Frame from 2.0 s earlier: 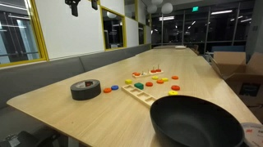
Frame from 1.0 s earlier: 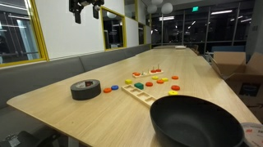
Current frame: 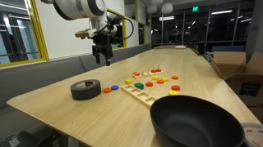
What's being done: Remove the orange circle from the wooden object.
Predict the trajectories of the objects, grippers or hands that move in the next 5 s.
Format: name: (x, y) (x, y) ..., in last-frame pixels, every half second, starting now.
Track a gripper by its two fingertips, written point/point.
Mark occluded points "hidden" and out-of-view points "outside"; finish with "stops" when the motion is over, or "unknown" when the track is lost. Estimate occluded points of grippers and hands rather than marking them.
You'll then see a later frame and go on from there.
gripper: (108, 66)/(99, 64) (121, 74)/(113, 72) (132, 69)/(124, 67) (141, 74)/(134, 72) (145, 73)/(138, 72) (149, 71)/(142, 69) (152, 71)/(145, 68) (154, 72)/(148, 69) (156, 70)/(149, 67) stops

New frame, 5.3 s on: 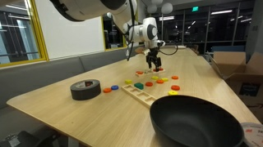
red-orange ring: (156, 70) (156, 70) (156, 70) (154, 69) (153, 68) (152, 66) (148, 60) (135, 58) (124, 64) (115, 73) (108, 78)
red-orange ring: (161, 69) (161, 69) (160, 69) (159, 68) (157, 68) (155, 68) stops
gripper: (158, 72)/(151, 69) (158, 71)/(151, 68) (158, 70)/(151, 68) (156, 70)/(153, 69) (156, 70)/(153, 69) (154, 67)/(151, 66) (151, 62)/(148, 61) (138, 58)/(135, 57) (125, 64)/(121, 63) (118, 75)/(114, 73) (110, 80)/(107, 78)

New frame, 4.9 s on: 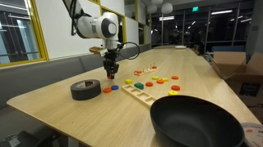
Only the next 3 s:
red-orange ring: (110, 77) (104, 81) (102, 83) stops
gripper: (112, 79)/(109, 77) (106, 83)/(102, 81) (104, 84)/(99, 81) (105, 78)/(96, 74) (103, 56)/(92, 54) (103, 32)/(85, 31) (107, 20)/(83, 19)

